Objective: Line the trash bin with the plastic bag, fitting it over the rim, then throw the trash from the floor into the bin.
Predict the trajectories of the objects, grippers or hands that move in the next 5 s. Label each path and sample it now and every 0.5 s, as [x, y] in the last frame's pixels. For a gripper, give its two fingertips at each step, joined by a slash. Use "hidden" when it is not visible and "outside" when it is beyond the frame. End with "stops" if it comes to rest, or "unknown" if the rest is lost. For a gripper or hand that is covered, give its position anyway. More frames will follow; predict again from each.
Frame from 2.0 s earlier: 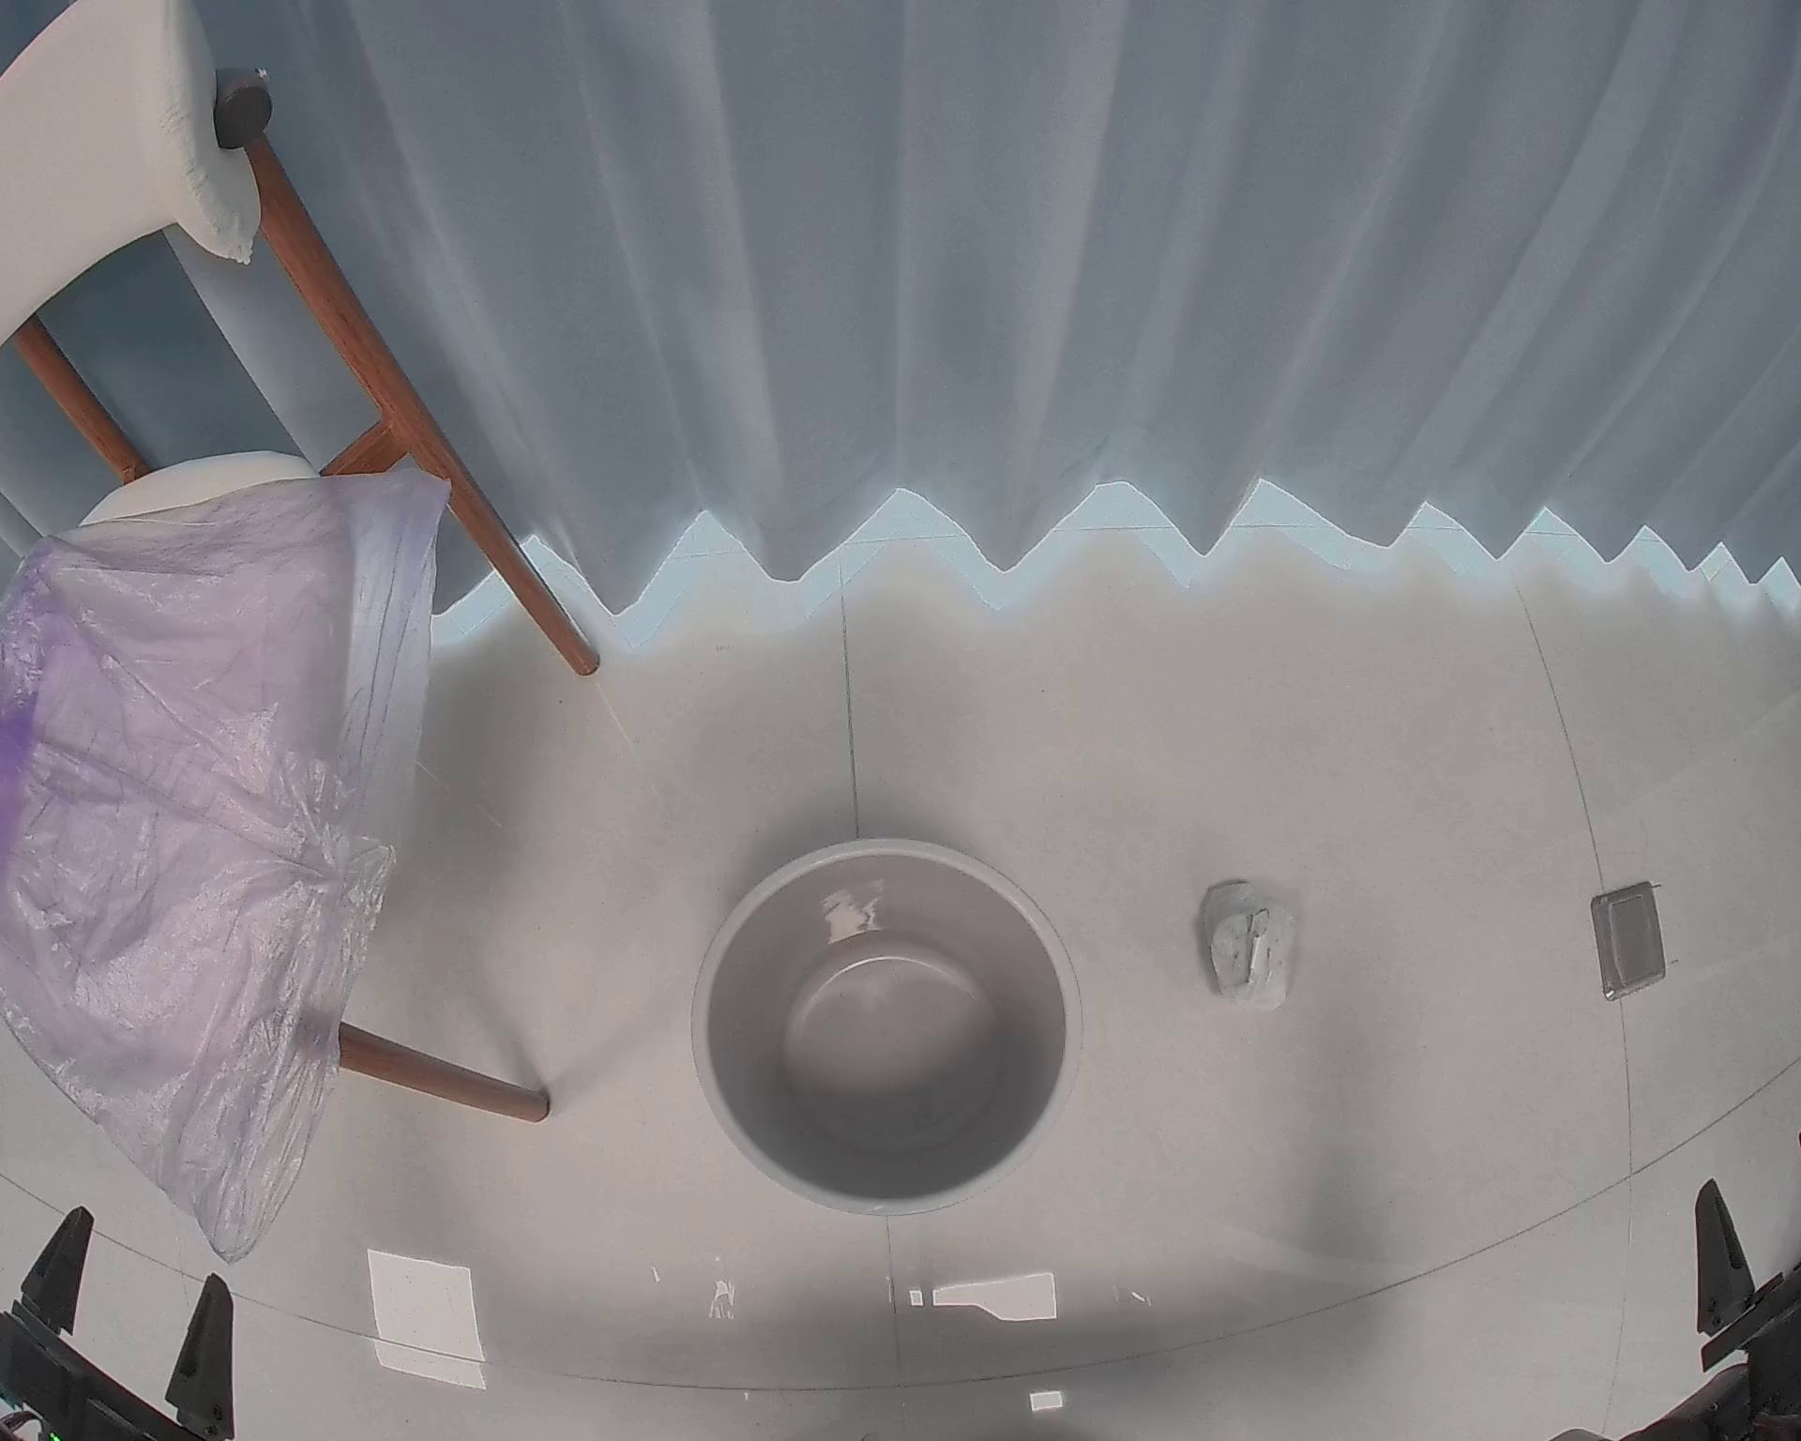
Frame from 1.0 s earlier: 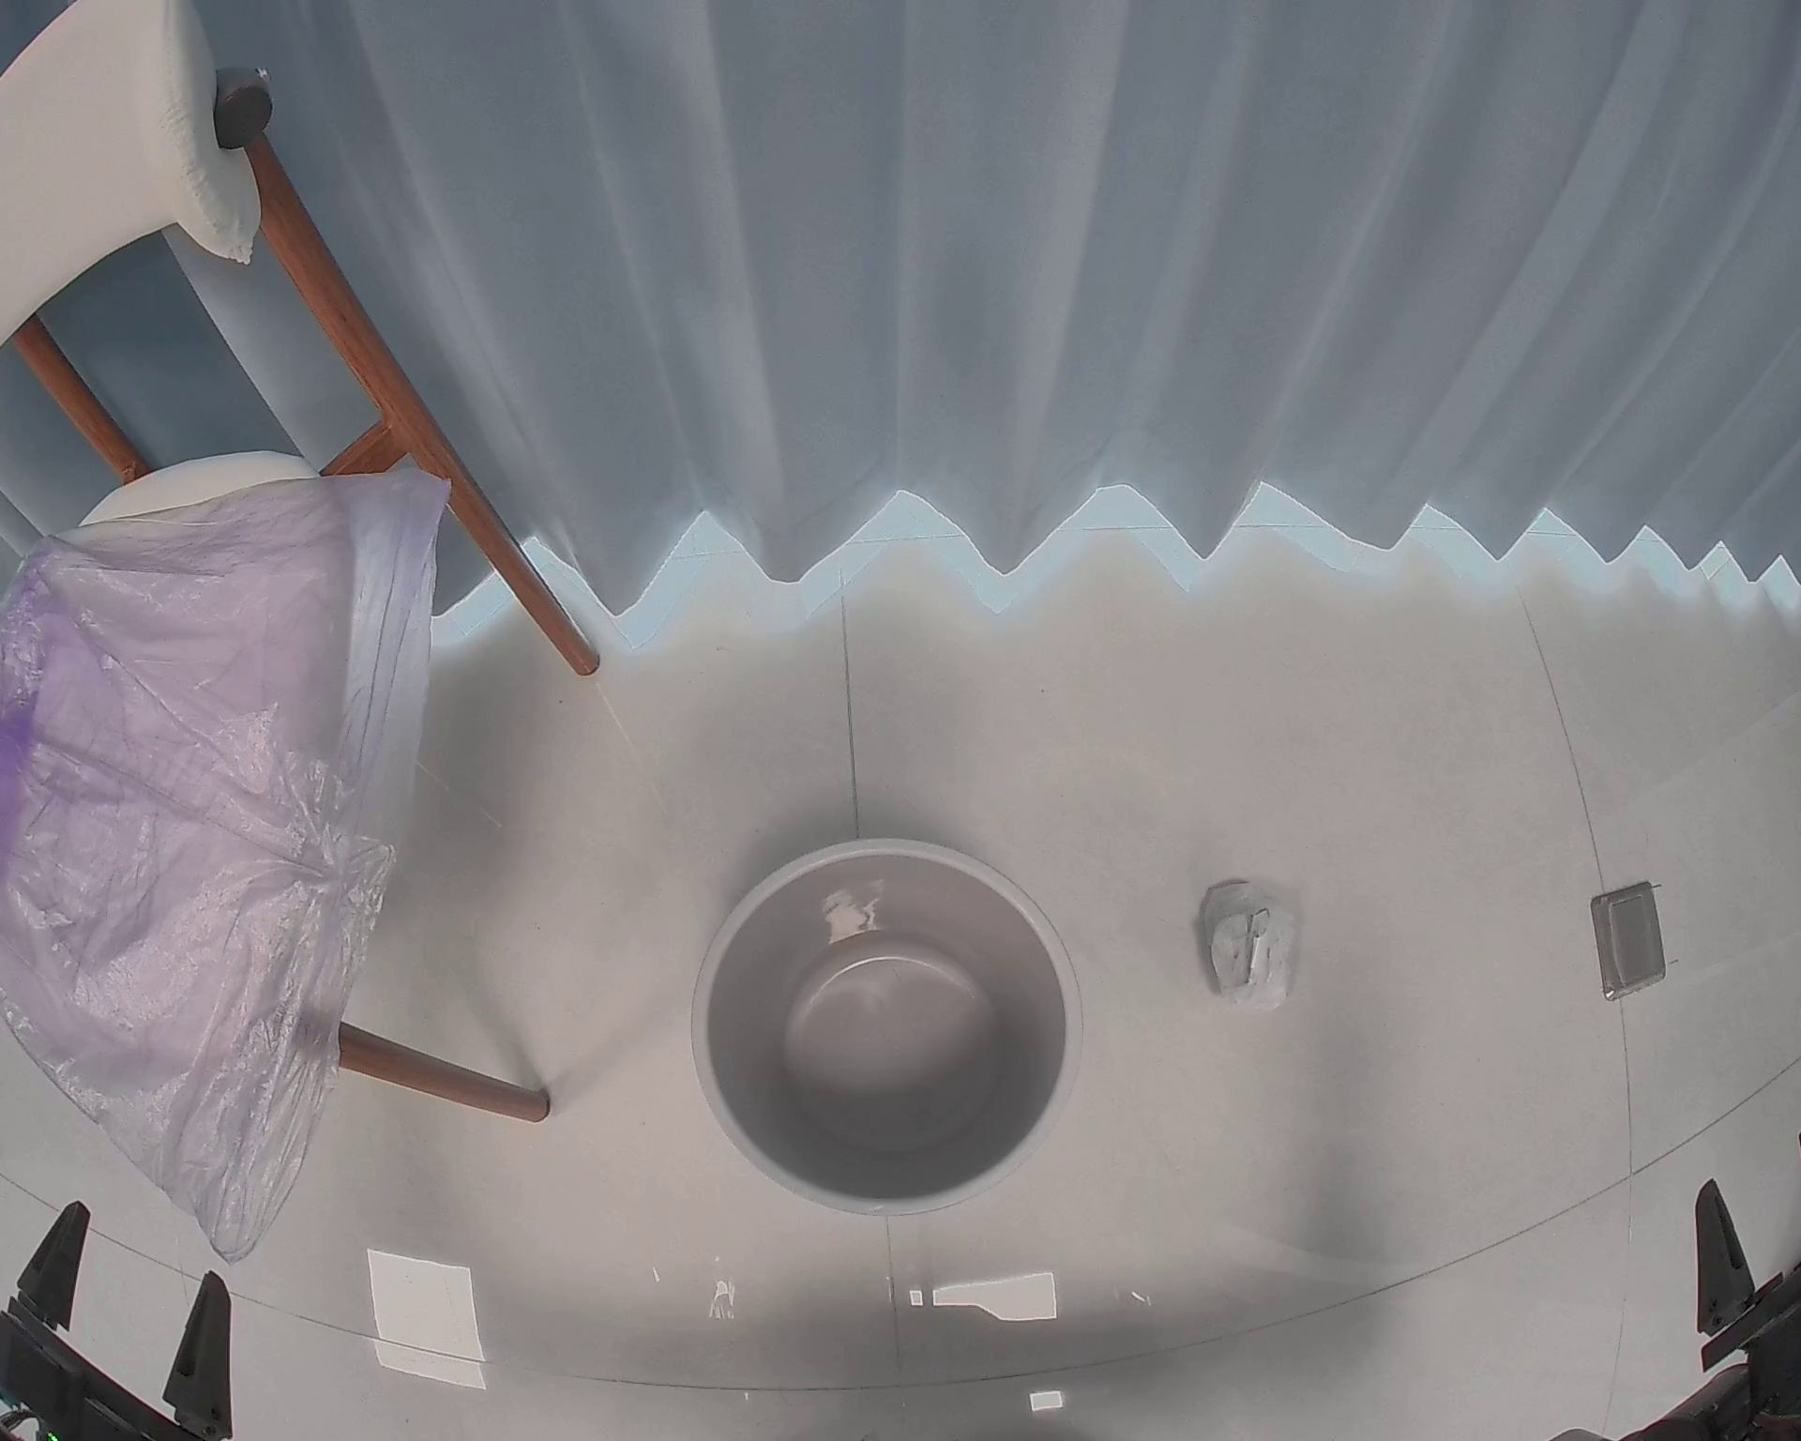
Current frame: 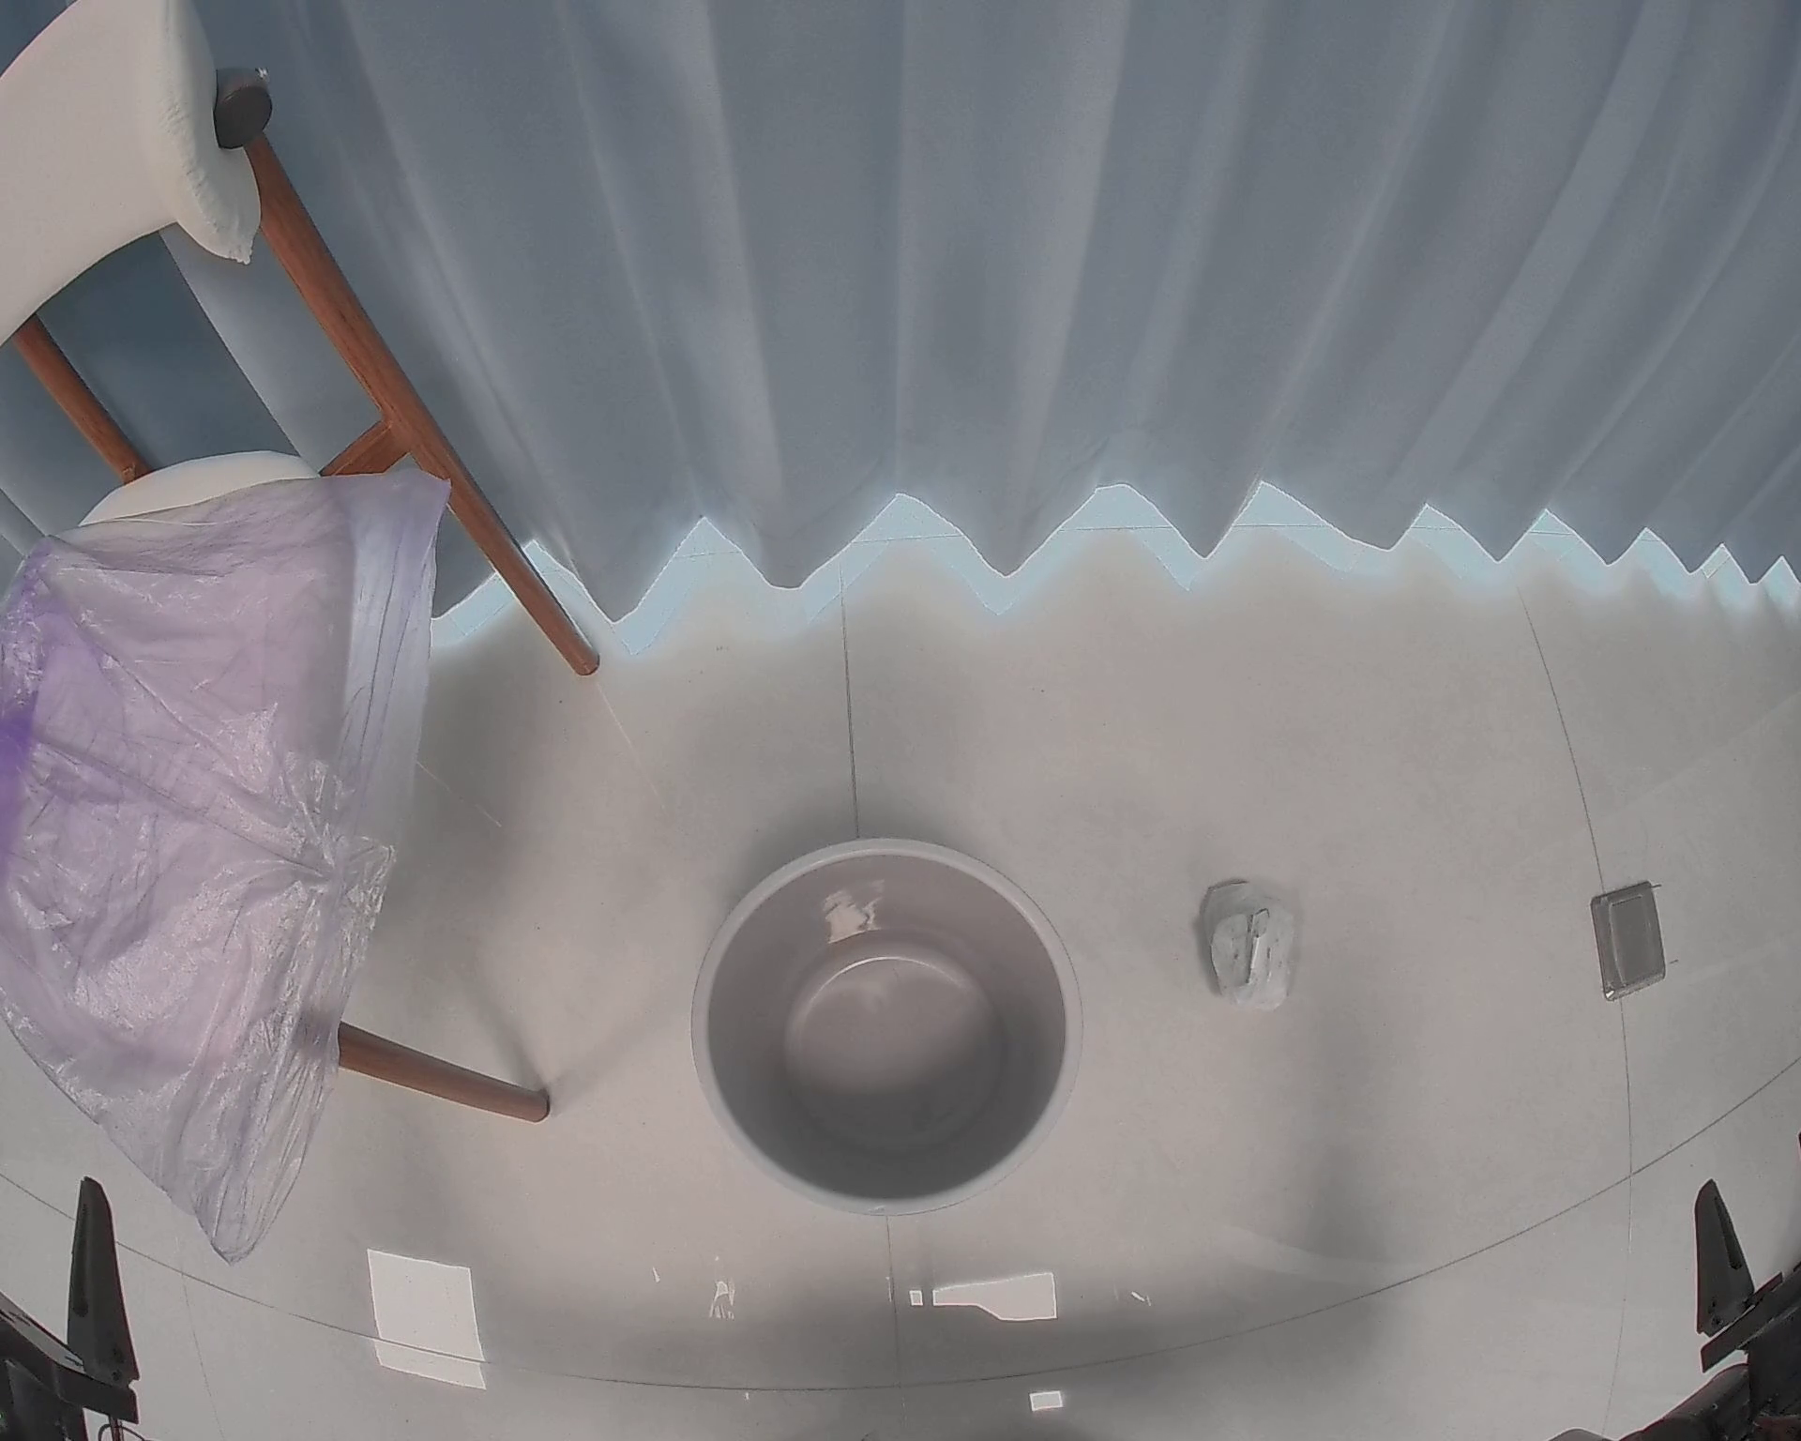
robot's left gripper: outside/[93, 1187] outside/[73, 1198] outside/[58, 1176] outside/[104, 1049] [63, 819]/[216, 1020] [134, 740]/[278, 958] [275, 773]/[403, 1010] [300, 770]/[432, 995] [276, 773]/[417, 980] [282, 816]/[425, 986] [290, 750]/[414, 921]

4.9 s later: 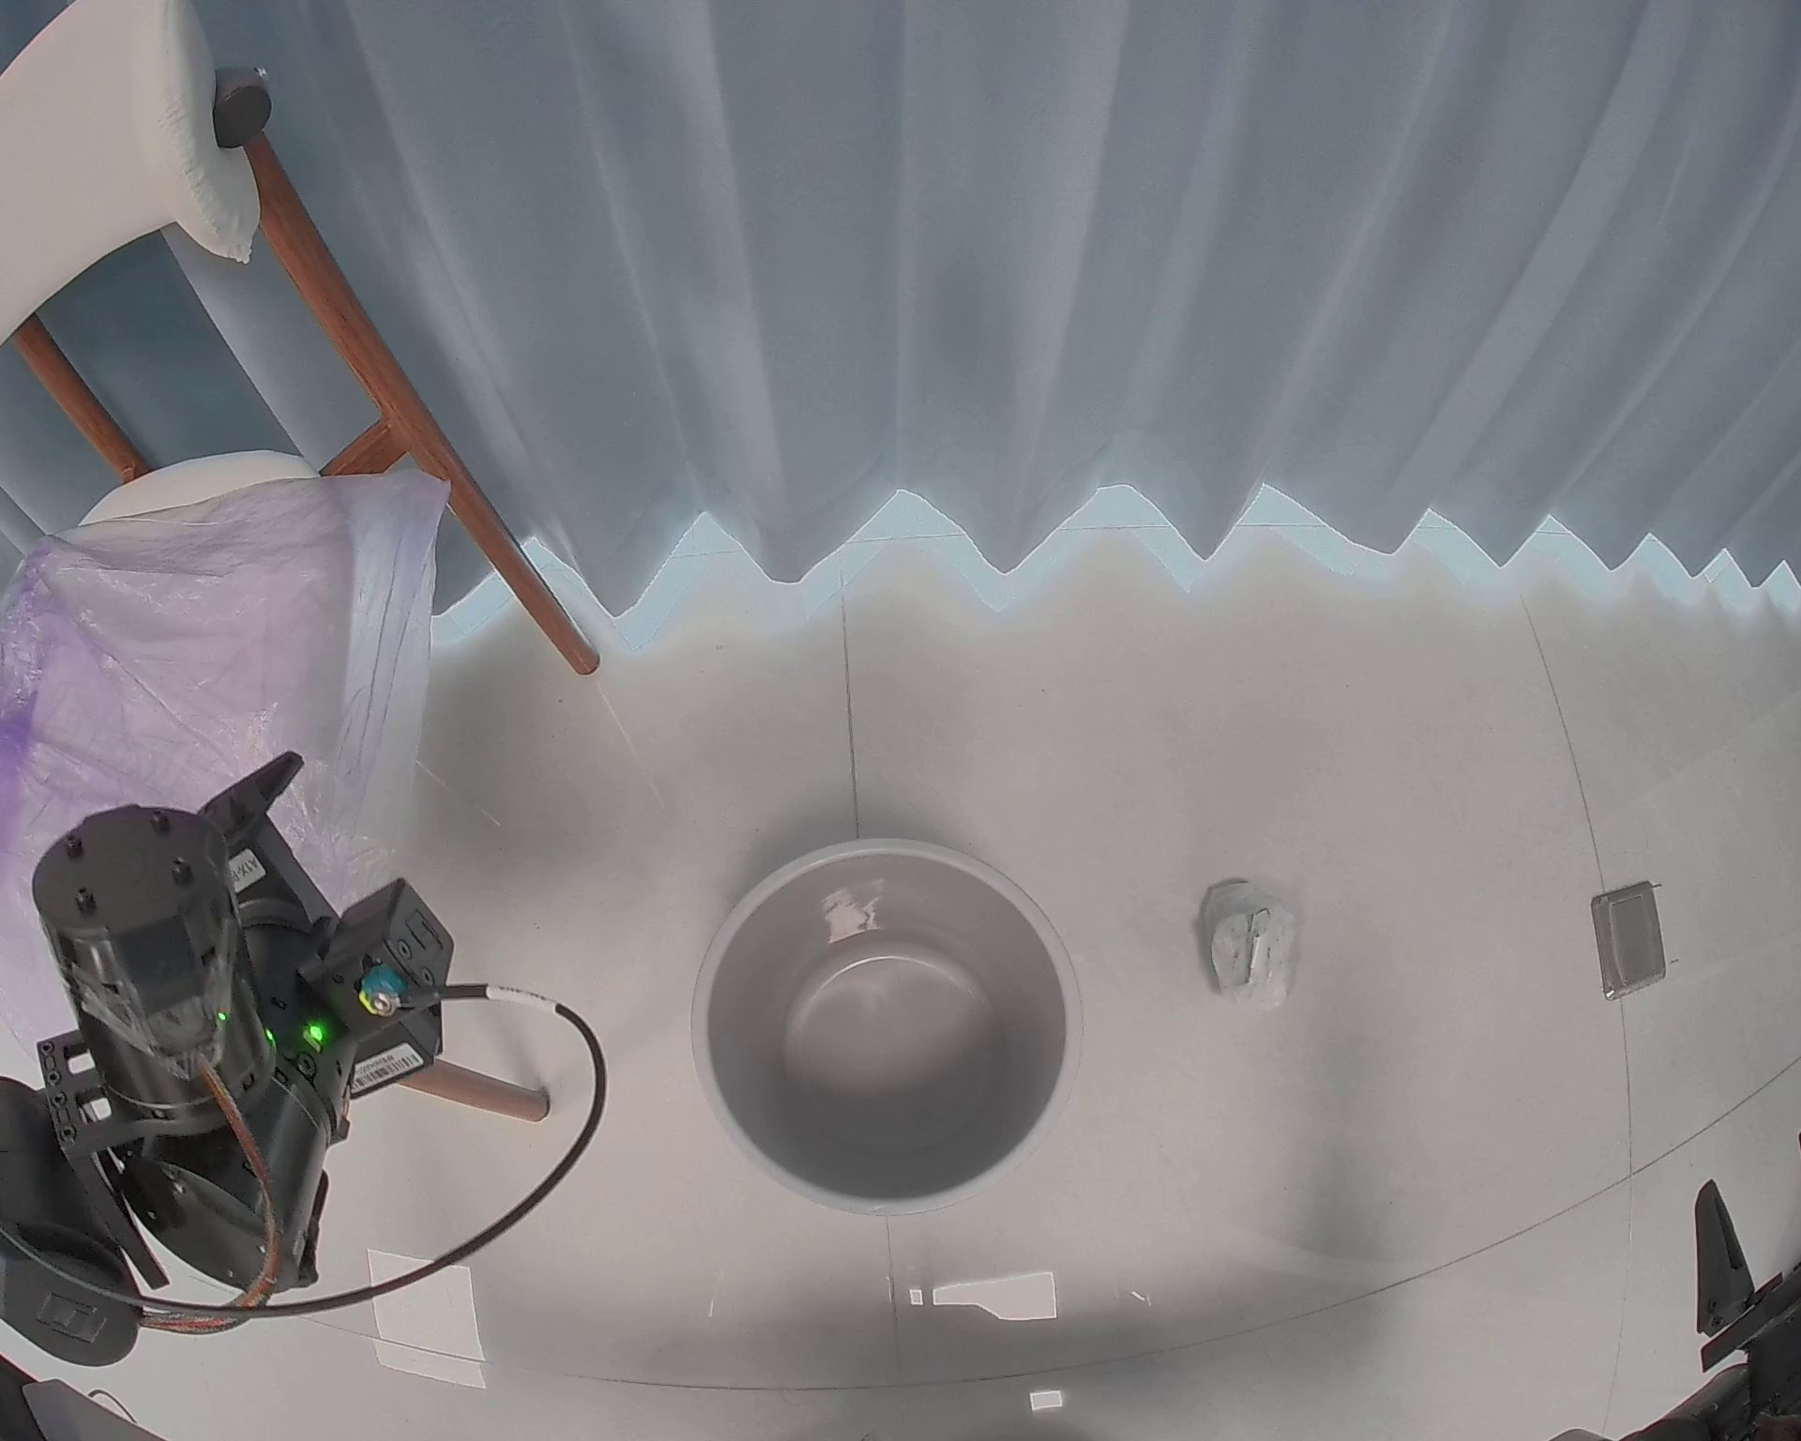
purple plastic bag: [203, 816] [203, 816] [202, 816] [203, 816] [246, 813] [290, 811] [337, 816] [374, 819] [383, 819] [453, 841] [578, 869]
robot's left gripper: [301, 771]/[425, 943] [272, 740]/[388, 903] [273, 745]/[385, 903] [331, 823]/[337, 831] [378, 798]/[385, 806] [497, 800]/[506, 808] [555, 800]/[564, 808] [538, 764]/[544, 770] [513, 658]/[518, 662] [620, 682]/[624, 683] [738, 637]/[739, 636]

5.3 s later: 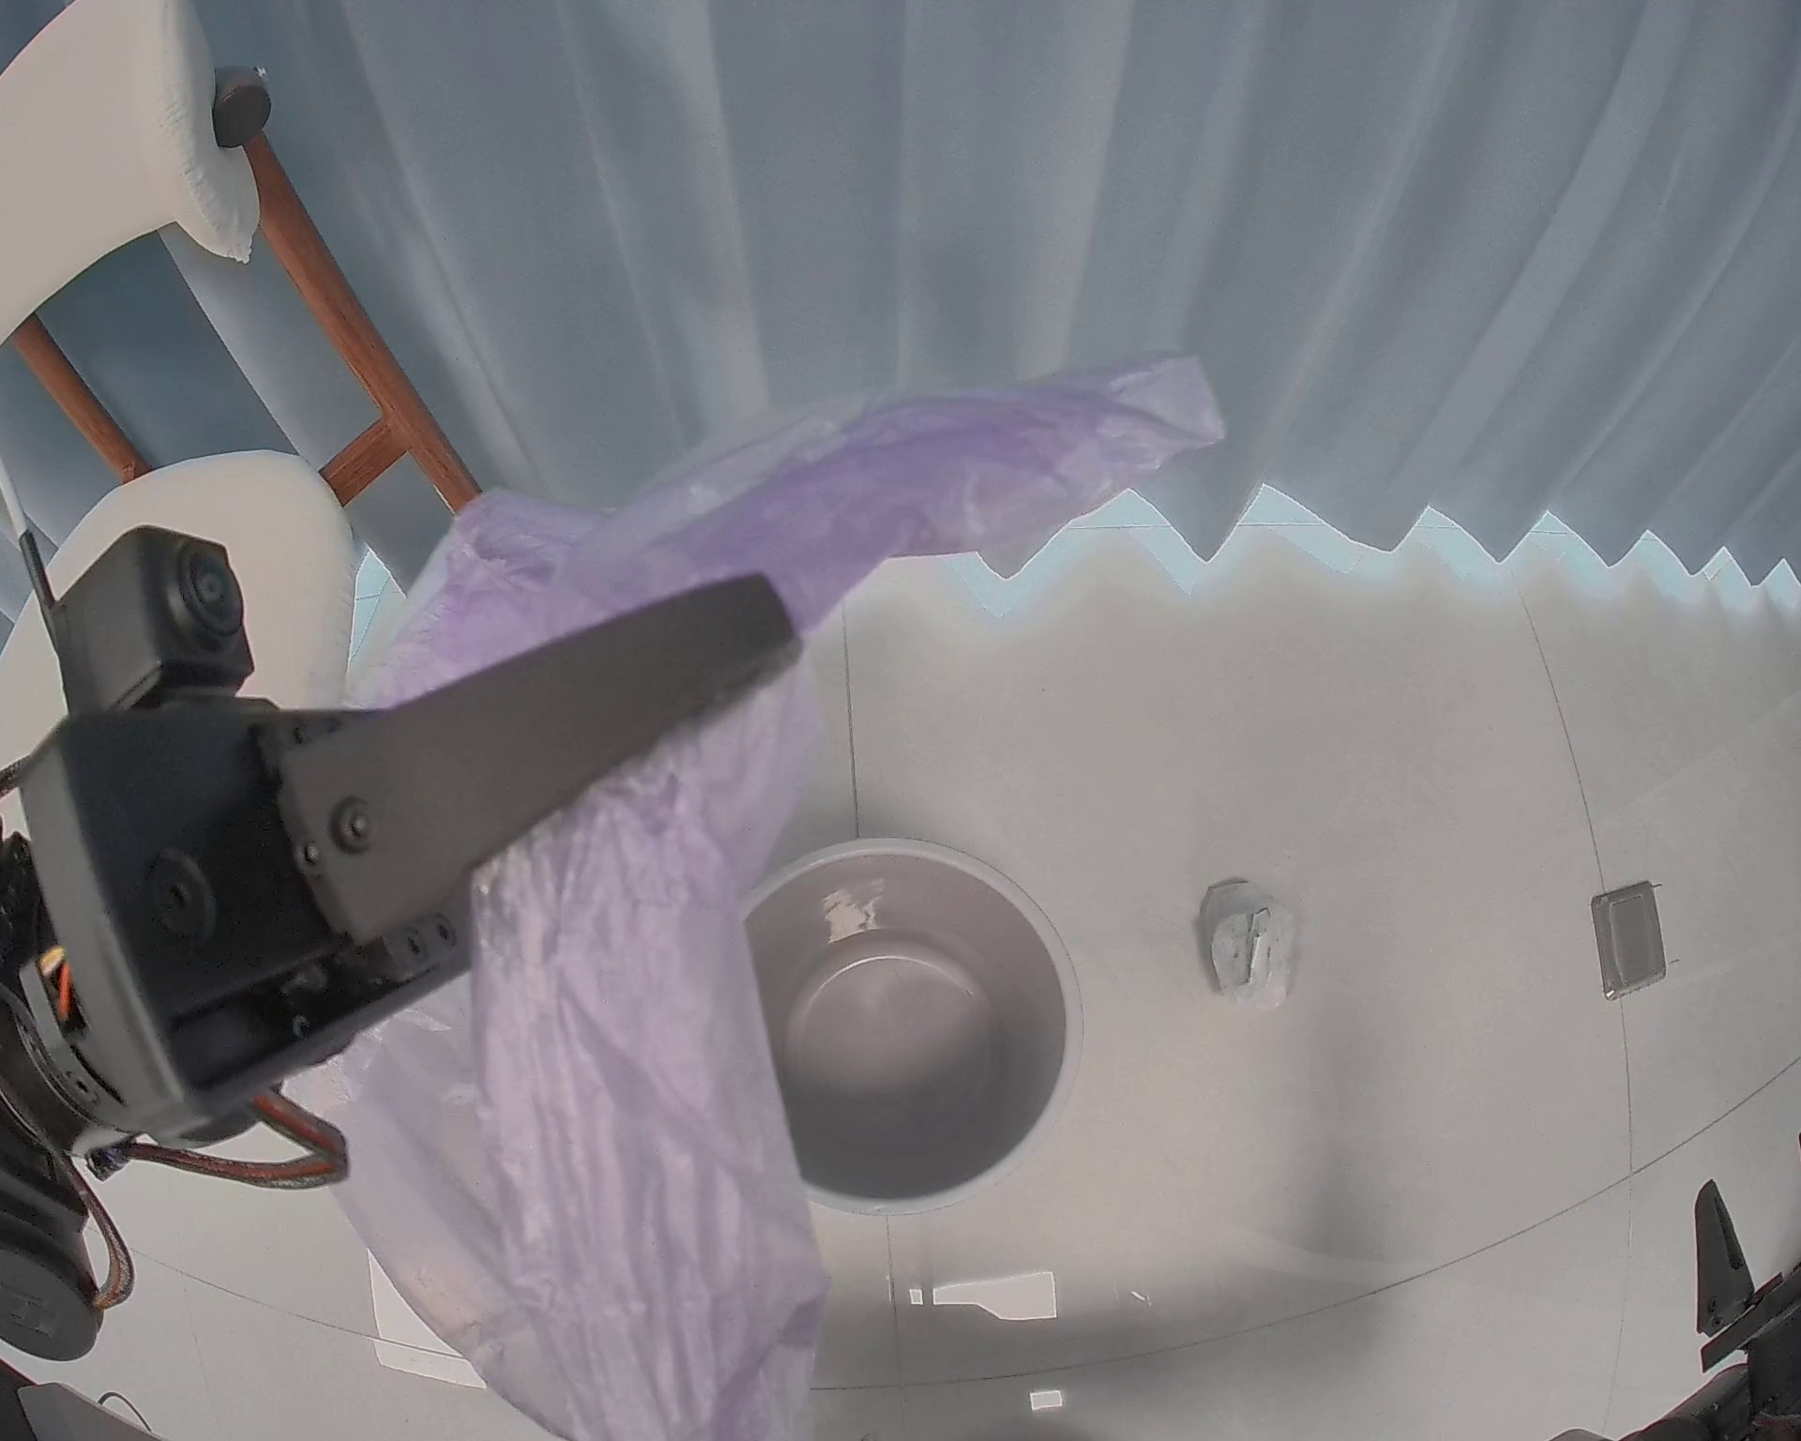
purple plastic bag: [644, 884] [766, 881] [853, 987] [857, 959] [769, 953] [694, 947] [722, 961] [785, 993] [804, 1000] [823, 1000] [822, 1000]
robot's left gripper: [766, 620]/[760, 616] [787, 747]/[783, 746] [832, 903]/[835, 906] [739, 806]/[742, 808] [637, 817]/[641, 819] [546, 769]/[550, 771] [593, 802]/[597, 805] [737, 921]/[742, 926] [816, 836]/[821, 839] [836, 885]/[841, 889] [836, 885]/[842, 889]
robot's right gripper: [1710, 1191]/outside [1710, 1191]/outside [1710, 1191]/outside [1710, 1191]/outside [1710, 1191]/outside [1710, 1191]/outside [1710, 1191]/outside [1710, 1191]/outside [1710, 1191]/outside [1709, 1192]/outside [1750, 1151]/outside

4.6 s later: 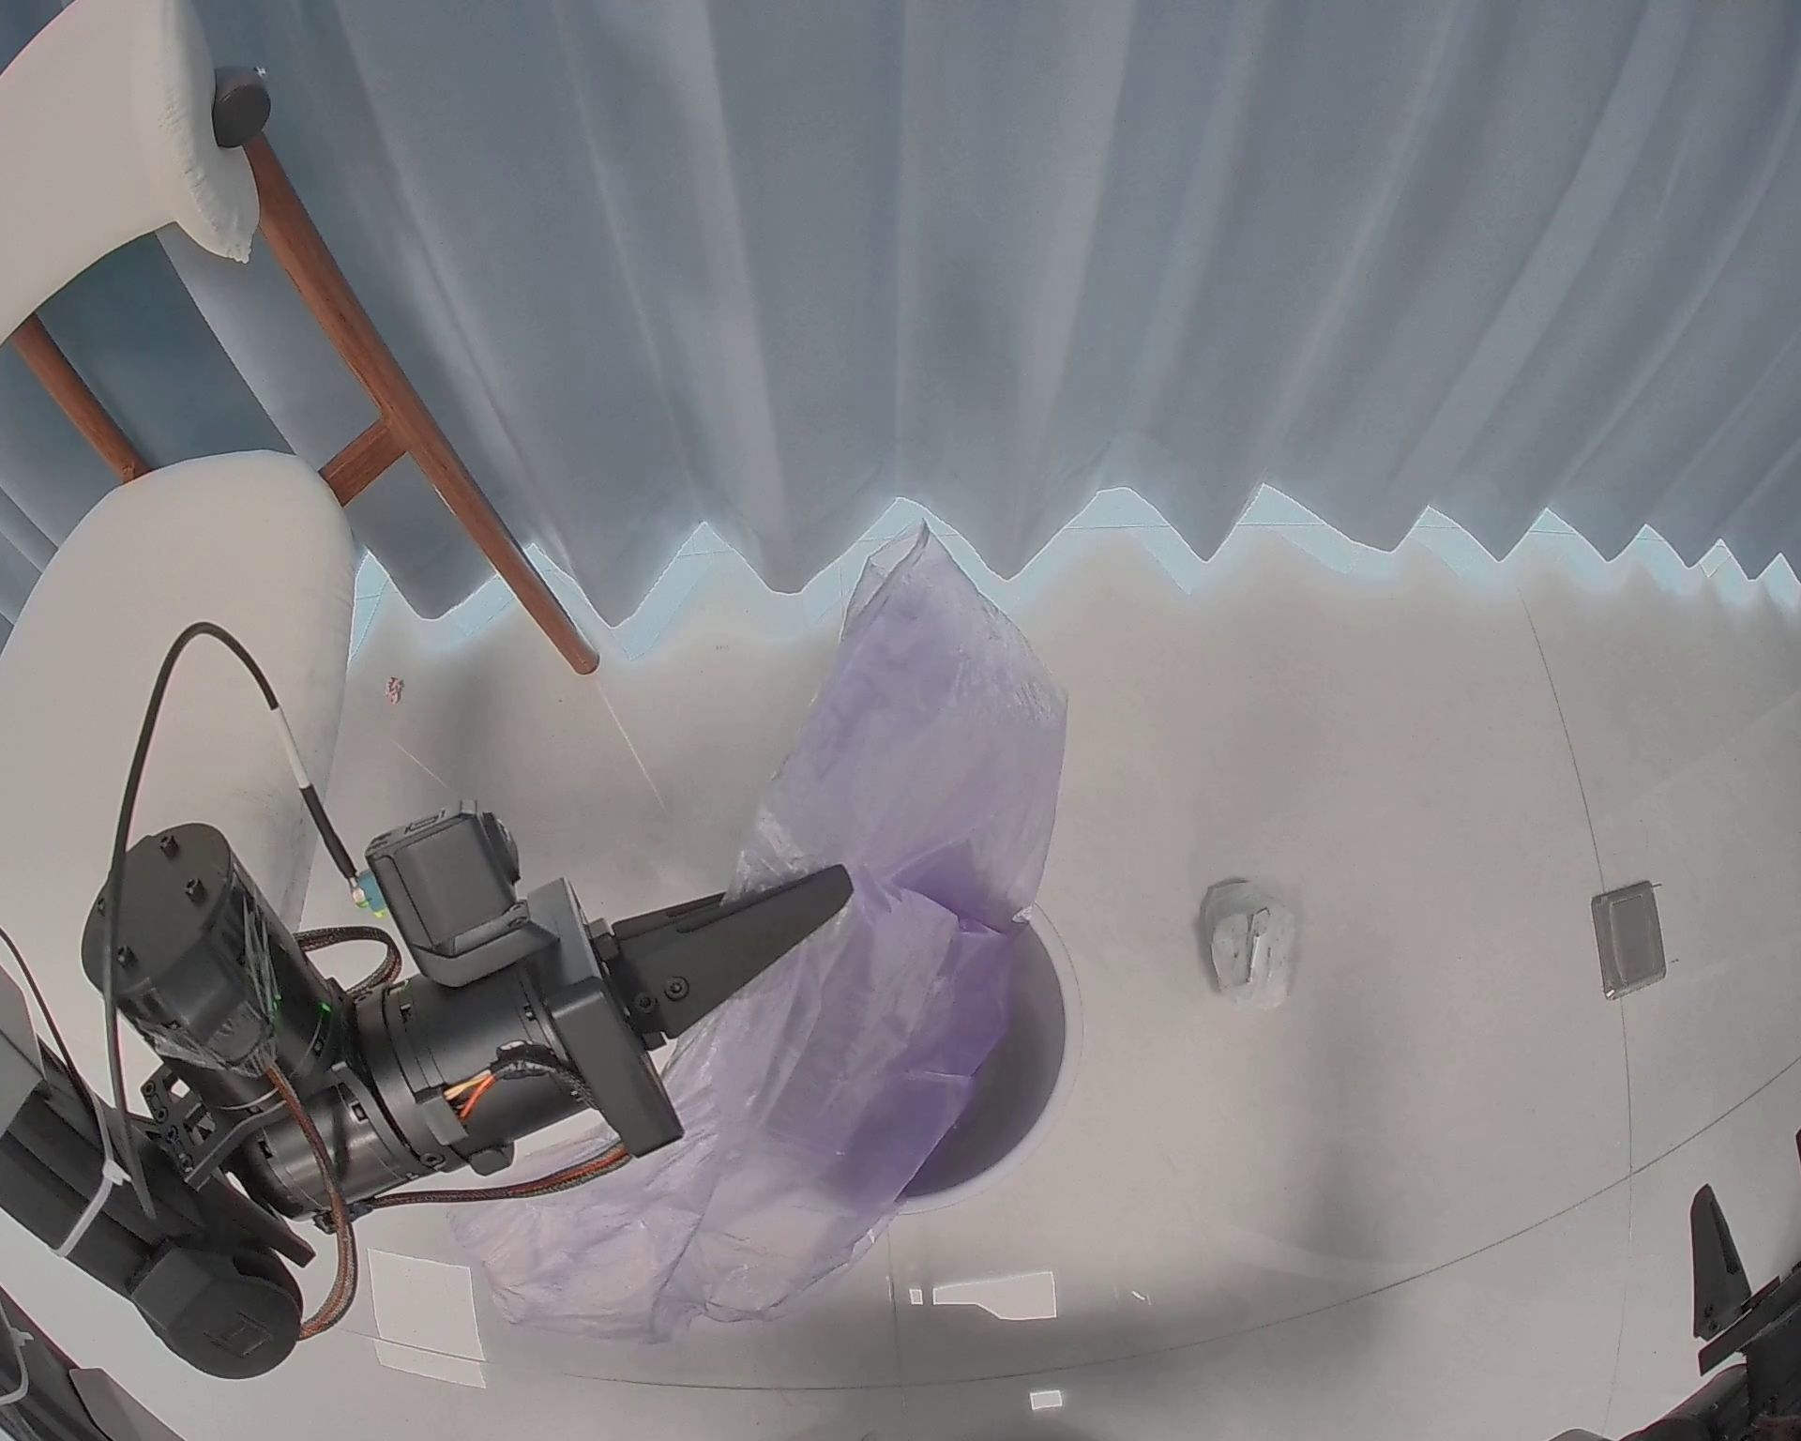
purple plastic bag: [824, 1002] [822, 999] [810, 996] [810, 994] [812, 992] [813, 991] [813, 991] [812, 989] [799, 998] [779, 1015] [796, 996]
robot's right gripper: [1705, 1195]/[1799, 1141] [1790, 1116]/outside [1672, 1207]/[1715, 1146] [1541, 1151]/[1591, 1114] [1382, 1034]/[1447, 1025] [1280, 911]/[1348, 912] [1174, 755]/[1253, 780] [1101, 731]/[1105, 734] [890, 945]/[896, 946] [888, 974]/[894, 975] [1035, 1089]/[1042, 1090]

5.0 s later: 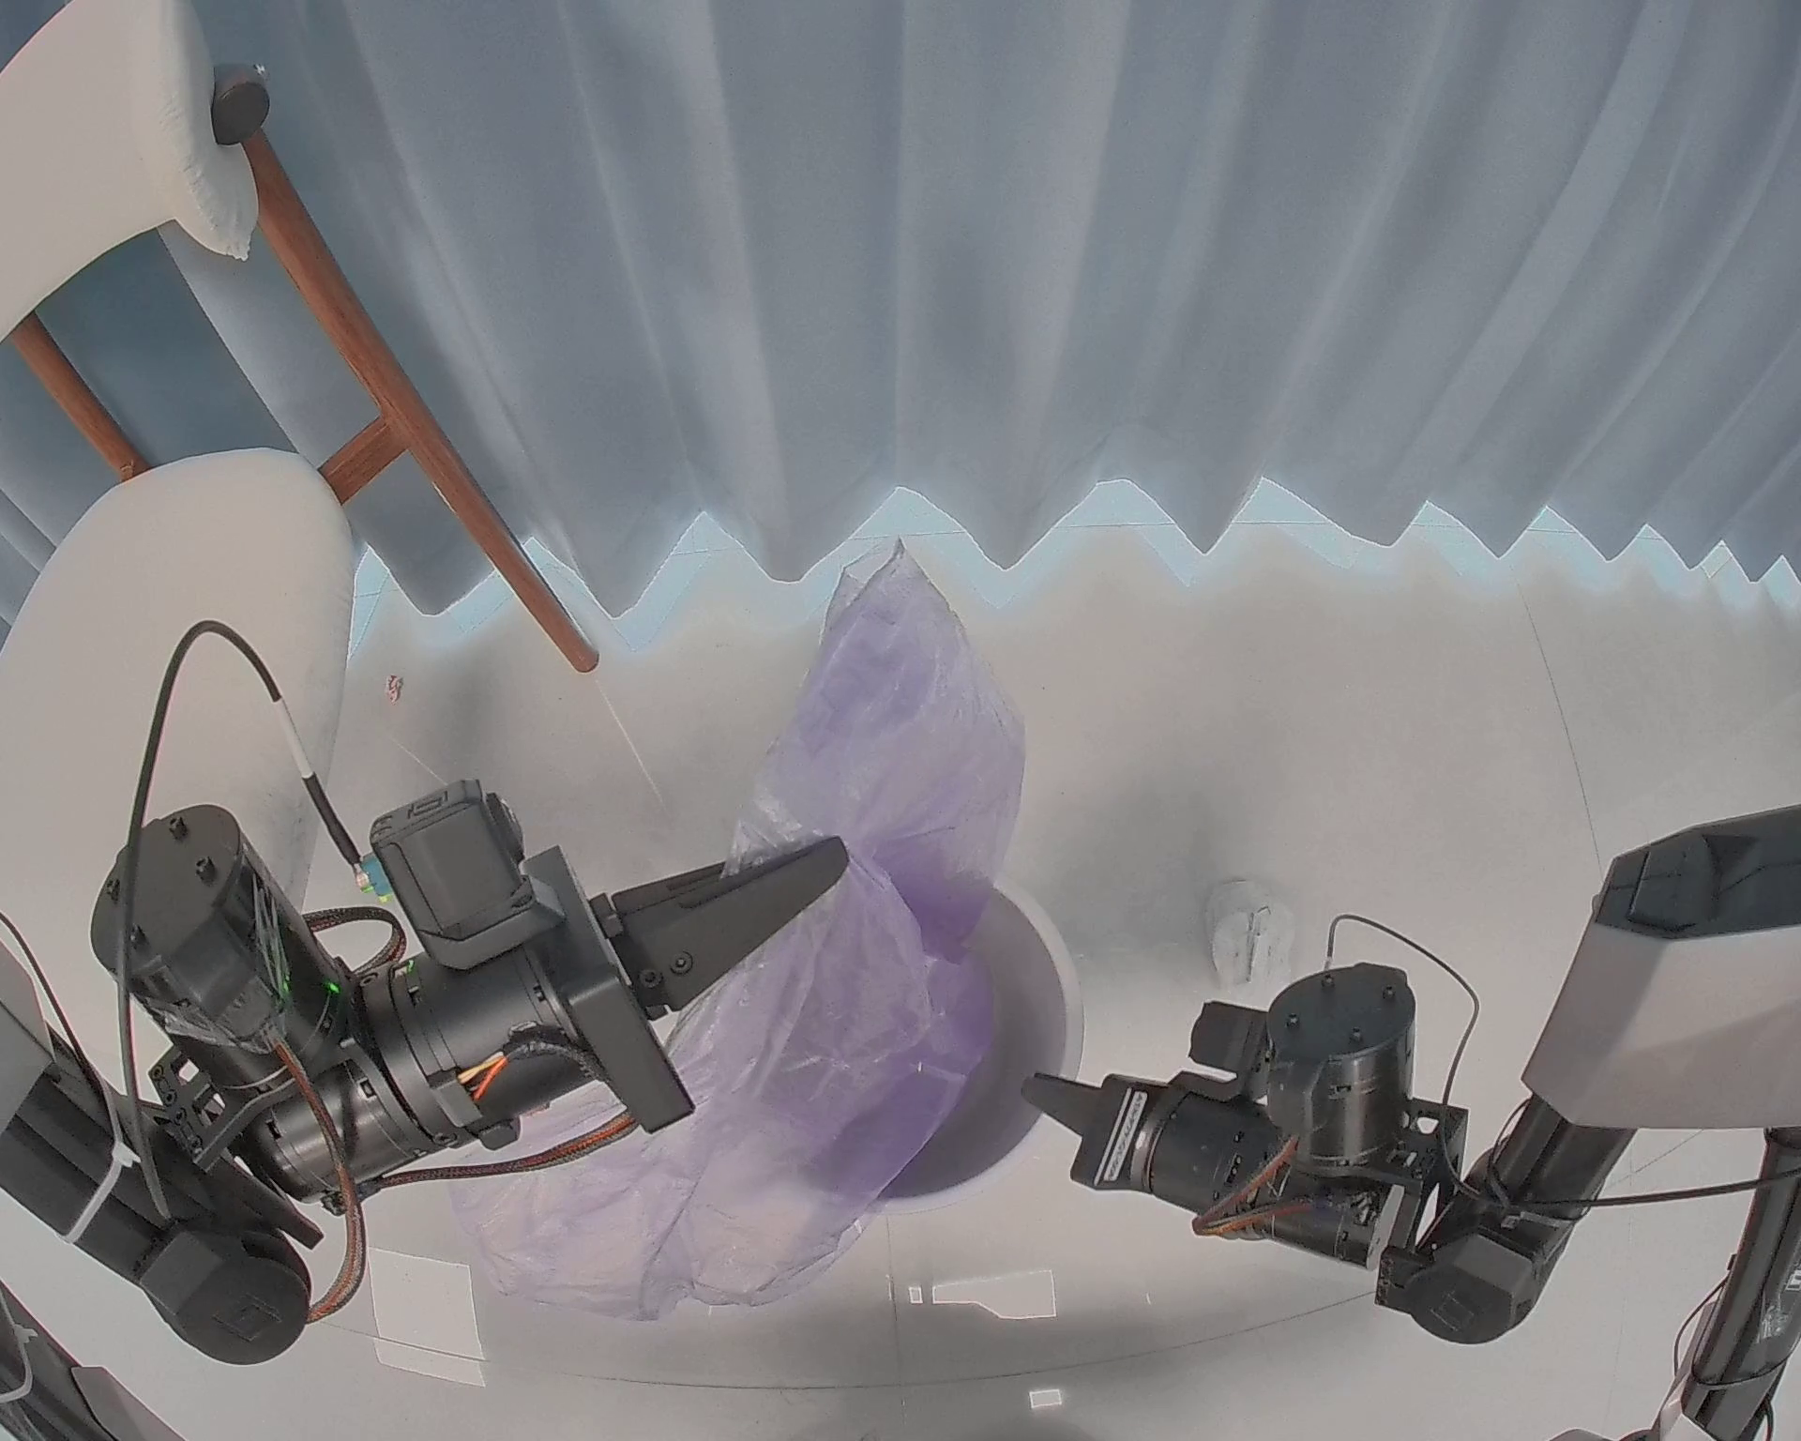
purple plastic bag: [796, 996] [791, 999] [803, 975] [817, 955] [823, 961] [822, 988] [853, 1024] [850, 1036] [864, 1054] [902, 1086] [935, 1108]
robot's left gripper: [831, 854]/[837, 859] [830, 834]/[836, 838] [835, 839]/[841, 843] [839, 851]/[845, 856] [831, 848]/[838, 851] [805, 837]/[811, 839] [856, 889]/[863, 893] [864, 926]/[870, 935] [839, 1004]/[839, 1016] [877, 1213]/[874, 1222] [925, 1262]/[922, 1270]
robot's right gripper: [1035, 1089]/[1042, 1090] [864, 1212]/[872, 1212] [767, 1219]/[775, 1218] [900, 1004]/[907, 1005] [882, 1089]/[889, 1089] [913, 1220]/[919, 1218] [1171, 955]/[1176, 958] [1235, 863]/[1240, 866] [1185, 1007]/[1190, 1007] [1167, 1166]/[1173, 1161] [1114, 1104]/[1240, 1051]

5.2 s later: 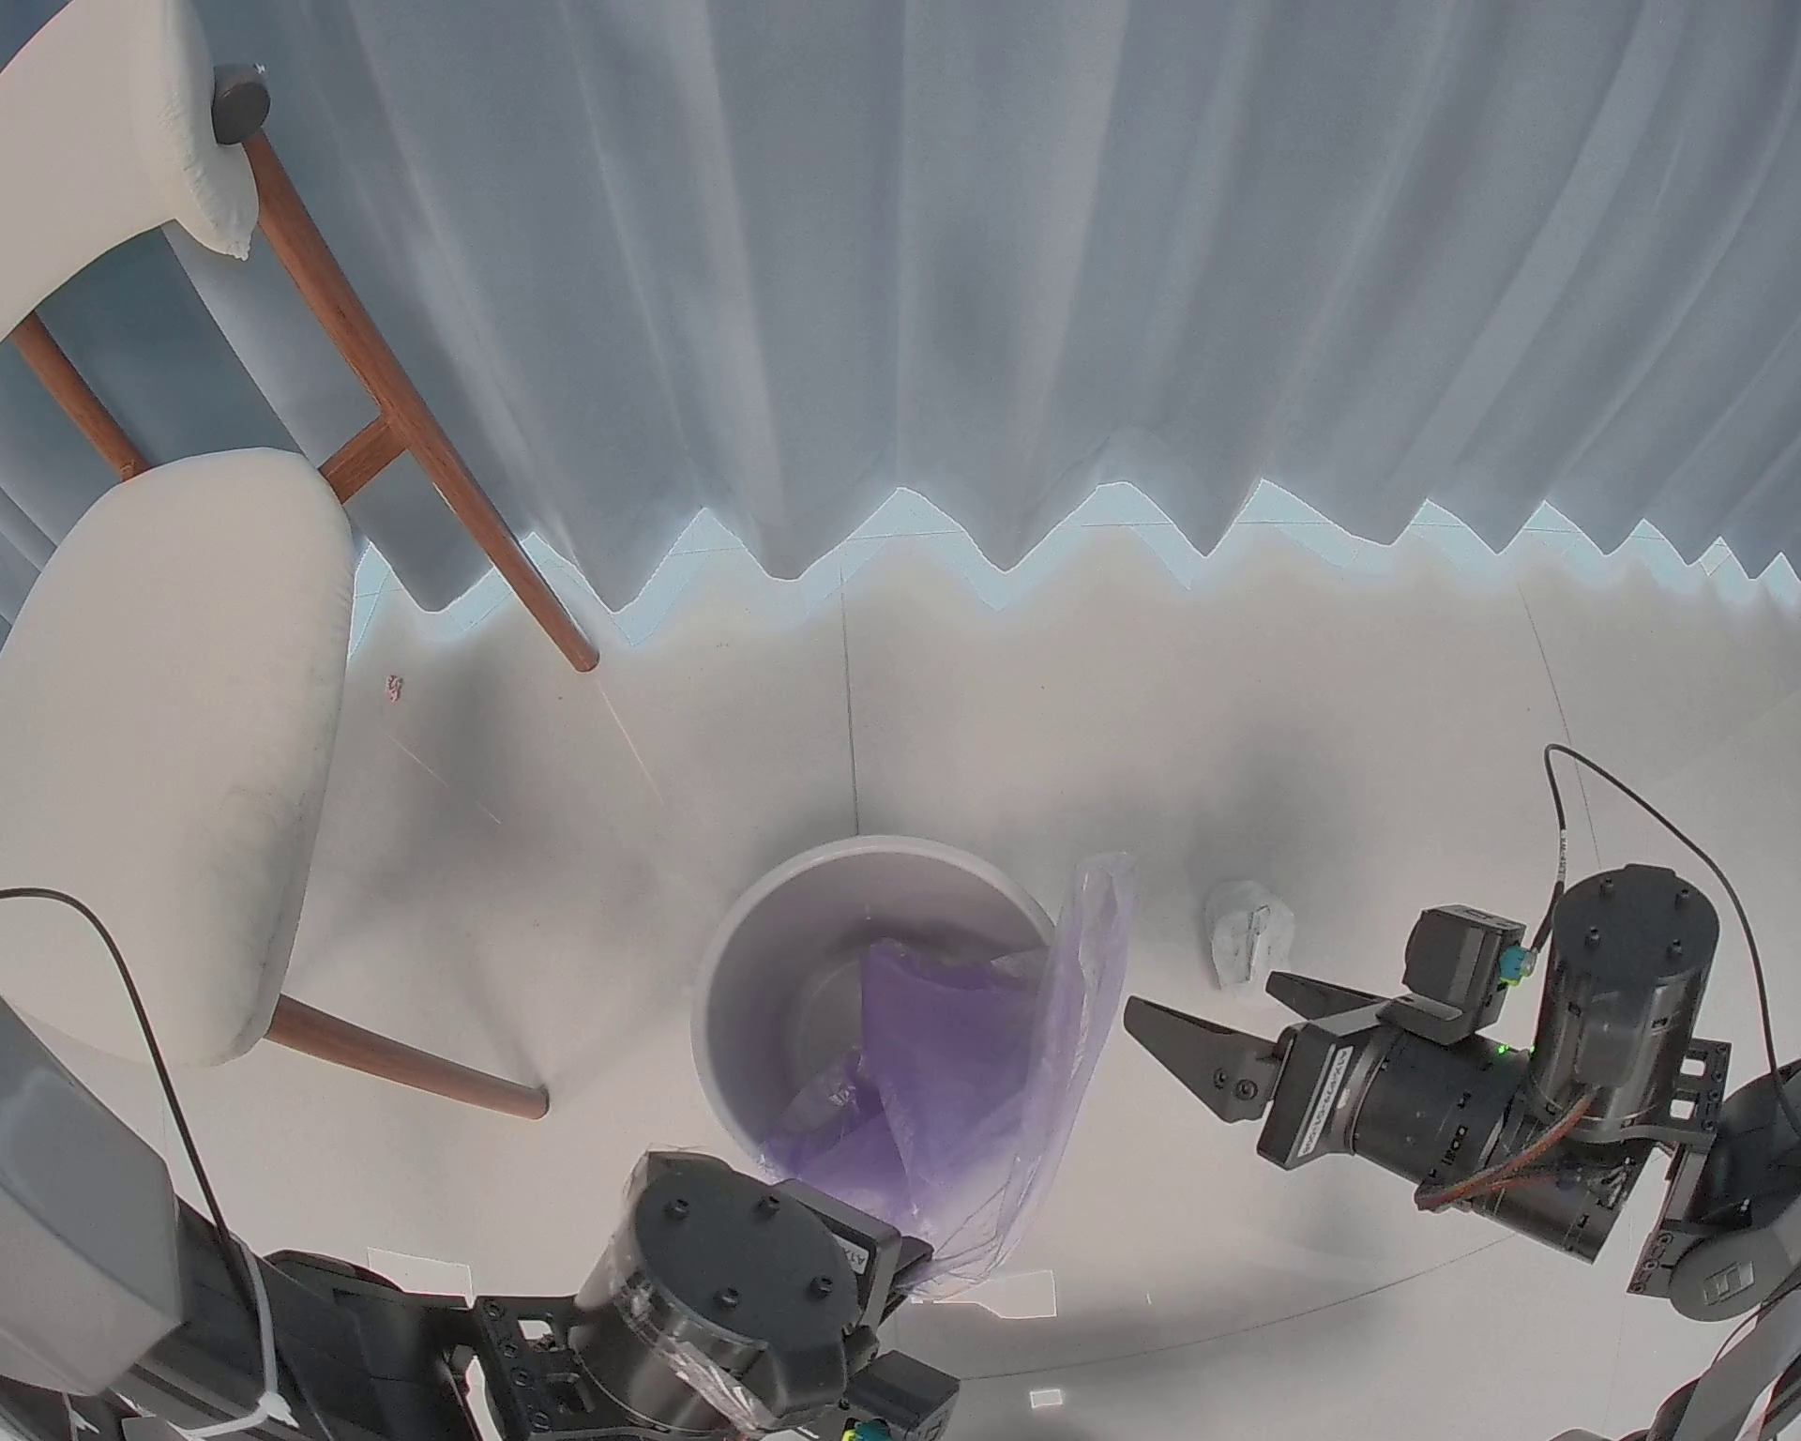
robot's left gripper: [923, 1253]/[920, 1261] [909, 1224]/[908, 1232] [929, 1250]/[928, 1258] [921, 1266]/[920, 1273] [934, 1259]/[933, 1267] [946, 1283]/[945, 1290] [945, 1206]/[951, 1305] [790, 1011]/[907, 1210] [547, 889]/[779, 1092] [525, 840]/[676, 1071] [511, 898]/[595, 1084]
robot's right gripper: [1139, 1017]/[1276, 995] [1144, 1008]/[1287, 997] [1135, 940]/[1274, 943] [1126, 981]/[1266, 978] [1130, 1018]/[1271, 1009] [1188, 1023]/[1215, 1020] [1196, 967]/[1204, 966] [1200, 980]/[1208, 979] [1204, 1001]/[1212, 1000] [1210, 1000]/[1218, 999] [1218, 979]/[1226, 978]

